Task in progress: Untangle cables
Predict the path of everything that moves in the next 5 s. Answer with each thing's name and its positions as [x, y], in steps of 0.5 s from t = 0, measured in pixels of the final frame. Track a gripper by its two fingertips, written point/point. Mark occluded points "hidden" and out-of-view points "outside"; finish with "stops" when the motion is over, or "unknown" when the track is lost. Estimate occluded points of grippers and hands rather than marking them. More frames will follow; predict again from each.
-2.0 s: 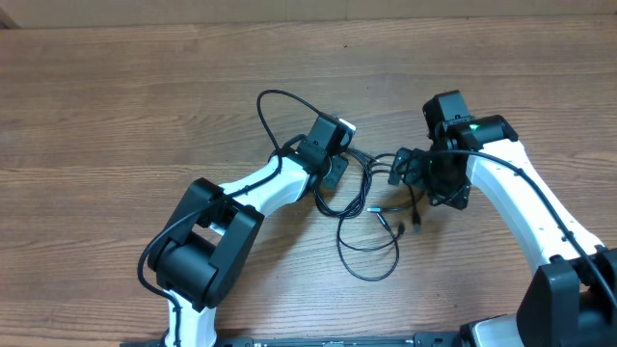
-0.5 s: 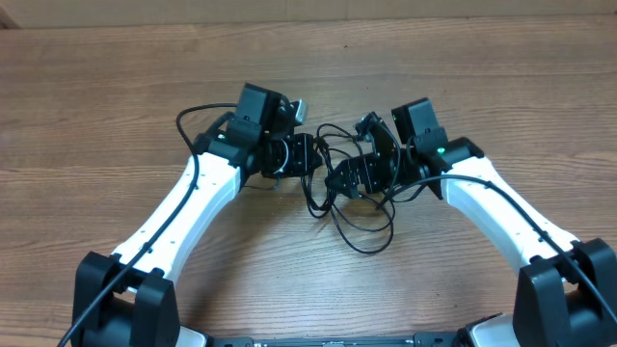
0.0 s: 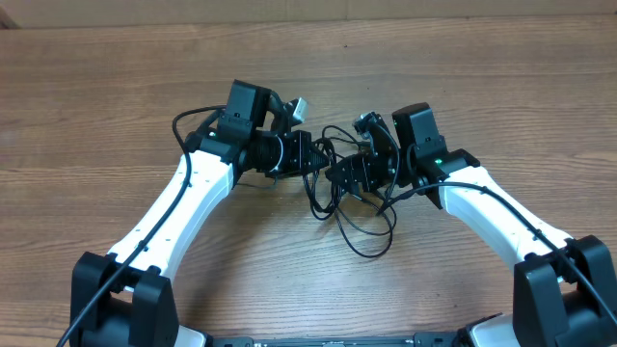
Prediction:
short black cable: [339, 180] [338, 179] [329, 186] [326, 177] [330, 163] [326, 166] [322, 174] [316, 187] stops
black USB cable: [345, 189] [342, 187] [337, 190] [335, 182] [335, 163] [331, 164] [327, 174] [323, 190] stops
black cable with silver plugs: [353, 202] [351, 201] [347, 202] [347, 193] [349, 170] [342, 165] [339, 171] [340, 190] [338, 198] stops
robot's left gripper: [327, 162]/[327, 162] [333, 156]/[333, 156] [297, 153]/[297, 153] [293, 156]/[294, 156] [296, 162]/[297, 162] [294, 164]/[295, 164] [281, 171]/[282, 171] [280, 168]/[280, 168] [294, 163]/[294, 163] [297, 155]/[297, 155] [297, 155]/[297, 155]
robot's right gripper: [329, 173]/[351, 162] [335, 173]/[336, 172] [335, 183]/[336, 183] [335, 171]/[335, 171] [343, 140]/[343, 140] [354, 134]/[354, 134] [378, 97]/[381, 98] [343, 150]/[378, 146] [327, 175]/[357, 150] [315, 189]/[334, 169] [322, 183]/[331, 173]

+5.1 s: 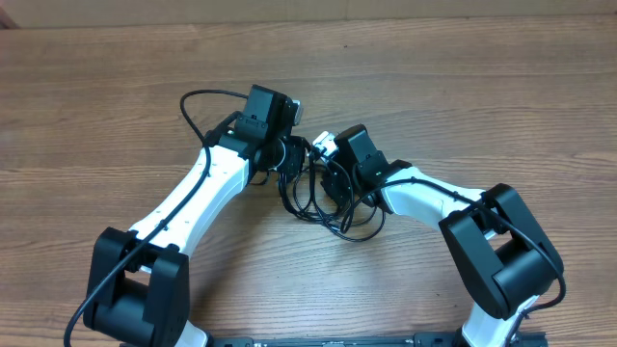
short black cable: [314, 191] [322, 167] [318, 169] [310, 178] [310, 179] [310, 179] [311, 179] [312, 173] [302, 151] [274, 136] [249, 123]
black USB cable: [322, 194] [329, 167] [325, 167] [318, 177] [318, 177] [318, 177] [318, 177] [319, 175] [318, 161] [311, 157] [307, 156]
black cable with silver plugs: [337, 201] [333, 173] [329, 171] [326, 180] [326, 180] [326, 180] [326, 180] [327, 178] [327, 167] [319, 161] [314, 160]
robot's left gripper: [296, 156]/[297, 156] [266, 157]/[266, 157] [242, 148]/[242, 148] [244, 161]/[273, 138] [224, 160]/[265, 143] [265, 161]/[309, 148] [286, 146]/[311, 117] [300, 128]/[300, 128] [303, 81]/[304, 81] [267, 53]/[267, 53] [263, 48]/[263, 48]
robot's right gripper: [327, 176]/[327, 176] [371, 139]/[371, 139] [392, 164]/[412, 171] [377, 161]/[418, 177] [377, 162]/[418, 178] [377, 162]/[418, 178] [376, 159]/[417, 175] [376, 159]/[417, 175] [375, 159]/[415, 175] [350, 164]/[384, 179] [331, 164]/[357, 177]

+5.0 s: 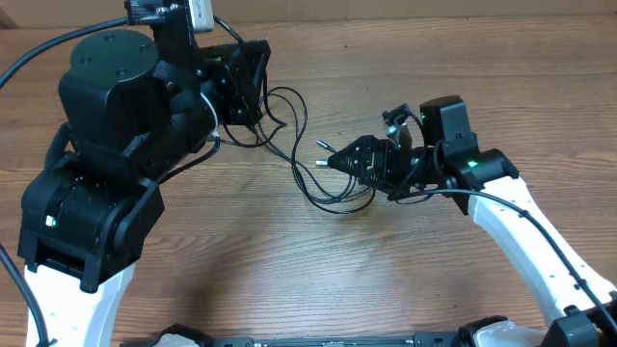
short black cable: [249, 123] [136, 107] [80, 88] [77, 94] [68, 108] [59, 123] [56, 129] stops
robot's left gripper: [263, 48]/[263, 48] [105, 36]/[105, 36] outside [54, 78]/[64, 62] [61, 99]/[80, 61] [111, 61]/[137, 27] [214, 108]/[253, 95] [152, 102]/[209, 87] [194, 147]/[237, 131] [221, 140]/[260, 135] [220, 131]/[258, 131]
robot's right gripper: [331, 164]/[357, 177] [341, 165]/[374, 178] stops

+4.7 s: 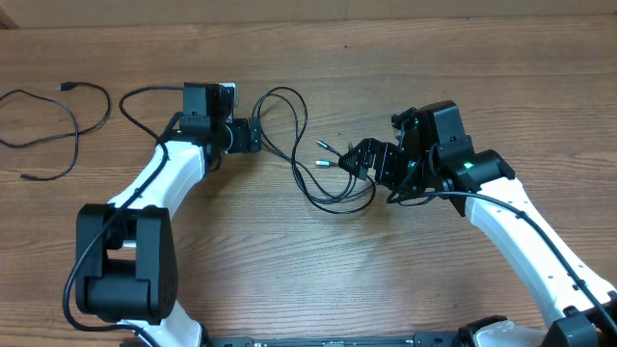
black USB cable: [307, 156] [307, 156] [311, 155] [305, 154] [300, 138] [306, 127] [306, 100] [280, 93] [207, 133] [171, 152] [166, 154]
black cable with silver plugs: [314, 160] [314, 160] [319, 158] [314, 159] [311, 156] [309, 169] [320, 181] stops
robot's left gripper: [223, 132]/[259, 130] [220, 129]/[258, 128] [238, 123]/[273, 124] [255, 129]/[255, 129] [270, 81]/[270, 81] [317, 97]/[318, 97] [320, 54]/[320, 55] outside outside [154, 2]/outside [186, 109]/[226, 93]
robot's right gripper: [342, 164]/[377, 177] [342, 164]/[377, 177] [342, 164]/[377, 177] [342, 164]/[377, 177] [343, 163]/[376, 176] [341, 161]/[374, 178] [343, 159]/[370, 188] [333, 168]/[357, 193] [348, 175]/[380, 206] stops

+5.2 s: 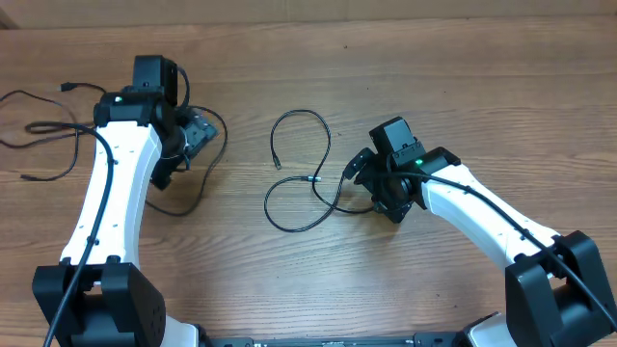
black USB cable: [166, 154] [166, 154] [166, 153] [168, 143] [165, 120] [152, 115] [151, 126] [148, 129] stops
robot's left gripper: [170, 175]/[201, 140] [217, 208]/[205, 167] [202, 203]/[196, 188] [196, 200]/[196, 199] [151, 100]/[152, 100] [137, 89]/[139, 88] [133, 104]/[174, 83] [233, 125]/[274, 110] [266, 144]/[309, 130] [305, 175]/[353, 171] [298, 200]/[342, 189]
robot's right gripper: [349, 175]/[381, 205] [349, 175]/[381, 205] [349, 175]/[381, 205] [349, 175]/[381, 205] [349, 175]/[381, 205] [349, 175]/[381, 205] [349, 175]/[381, 205] [347, 171]/[379, 201] [363, 165]/[397, 193] [490, 138]/[515, 182] [503, 146]/[529, 193]

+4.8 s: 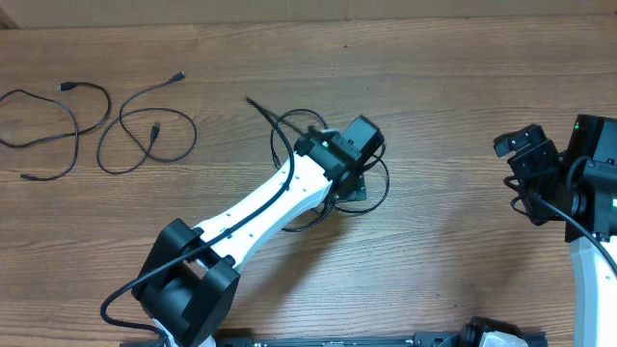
black cable with silver plugs: [320, 179] [320, 179] [320, 179] [236, 216] [152, 252] [83, 278] [78, 264] [84, 257] [96, 248] stops
robot's left gripper: [298, 195]/[344, 188] [305, 198]/[349, 189] [311, 199]/[346, 191] [281, 204]/[281, 204] [165, 175]/[165, 175] [67, 255]/[67, 255] [61, 246]/[61, 246] [89, 244]/[88, 243] [103, 248]/[98, 219] [105, 227]/[107, 178] [164, 166]/[197, 129]

